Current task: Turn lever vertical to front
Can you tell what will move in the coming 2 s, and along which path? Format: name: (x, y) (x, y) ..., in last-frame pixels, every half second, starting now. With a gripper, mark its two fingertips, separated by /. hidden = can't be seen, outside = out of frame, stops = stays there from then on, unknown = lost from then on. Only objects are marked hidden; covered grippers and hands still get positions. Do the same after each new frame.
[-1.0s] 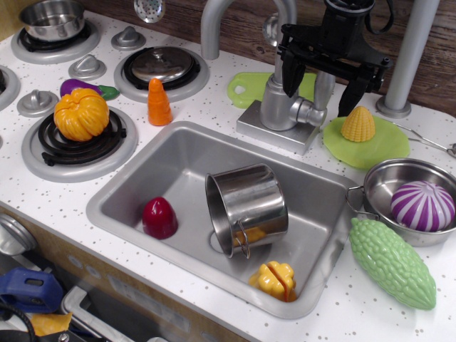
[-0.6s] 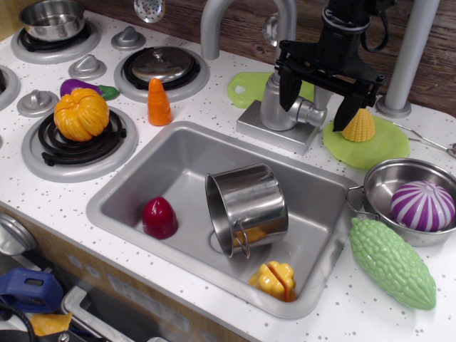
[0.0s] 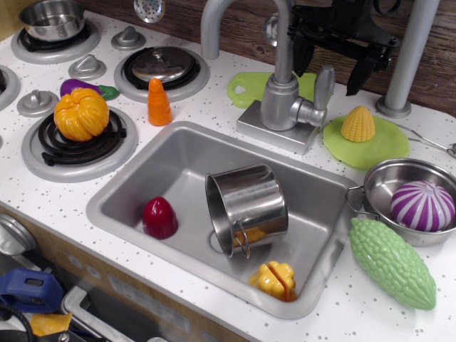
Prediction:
silver faucet lever: (321, 97) (321, 97) (321, 98) (312, 112) (306, 125)
black robot gripper: (299, 77)/(349, 95) (309, 80)/(351, 95) (314, 83)/(337, 91) (299, 111)/(324, 119) (293, 135)/(317, 142)

